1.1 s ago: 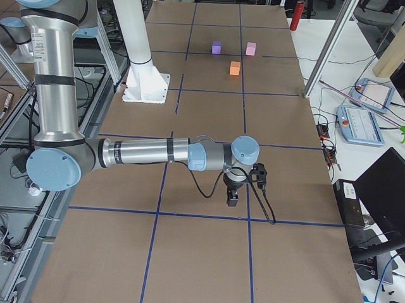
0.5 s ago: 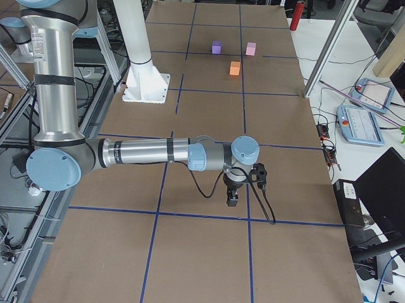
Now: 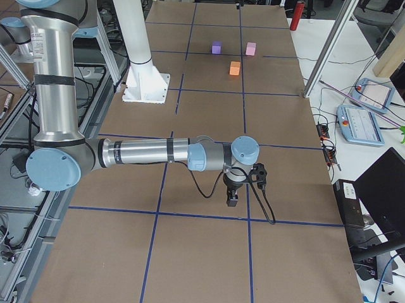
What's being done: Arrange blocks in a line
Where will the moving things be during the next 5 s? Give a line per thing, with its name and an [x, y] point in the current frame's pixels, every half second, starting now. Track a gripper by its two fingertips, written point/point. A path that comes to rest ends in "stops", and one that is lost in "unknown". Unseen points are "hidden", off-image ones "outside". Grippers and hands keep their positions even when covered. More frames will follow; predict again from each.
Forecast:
orange block: [235, 68] [235, 68] [235, 68] [235, 68] [235, 67] [235, 64] [234, 49] stops
right gripper: [238, 9]/[238, 6] [241, 39]/[241, 35] [241, 61]/[241, 56] [237, 68]/[237, 62] [235, 69]/[235, 64] [234, 68]/[234, 63] [233, 53]/[233, 49] [232, 50]/[232, 46] [233, 49]/[233, 44] [243, 31]/[243, 27] outside

